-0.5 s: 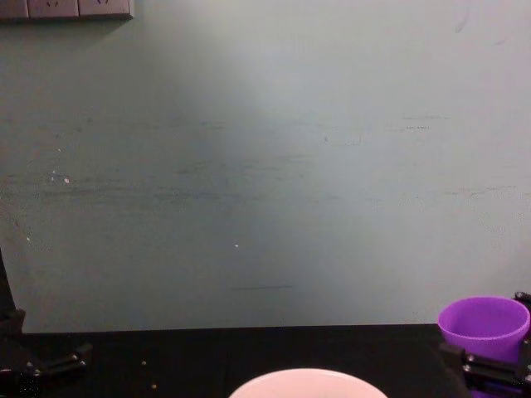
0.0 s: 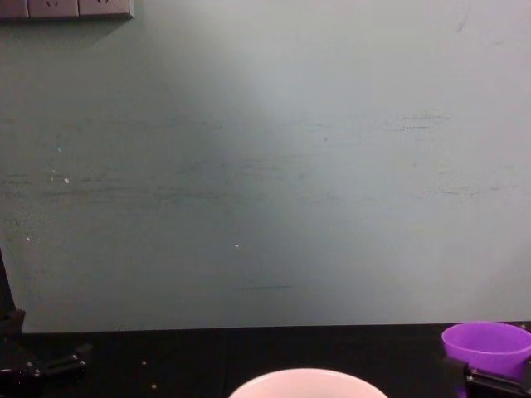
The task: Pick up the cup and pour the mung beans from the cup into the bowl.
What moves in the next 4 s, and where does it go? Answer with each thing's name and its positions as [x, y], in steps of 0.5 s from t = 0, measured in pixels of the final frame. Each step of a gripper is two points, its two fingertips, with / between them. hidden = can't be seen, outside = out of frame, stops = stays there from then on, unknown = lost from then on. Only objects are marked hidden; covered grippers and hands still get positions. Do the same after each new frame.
purple plastic cup: [487, 365] [476, 371] [465, 378] [466, 382] stops
robot's right gripper: [449, 364]/[483, 332] [435, 385]/[469, 358] [428, 383]/[462, 358] [424, 389]/[470, 354] [430, 362]/[478, 328] [499, 281]/outside outside outside outside

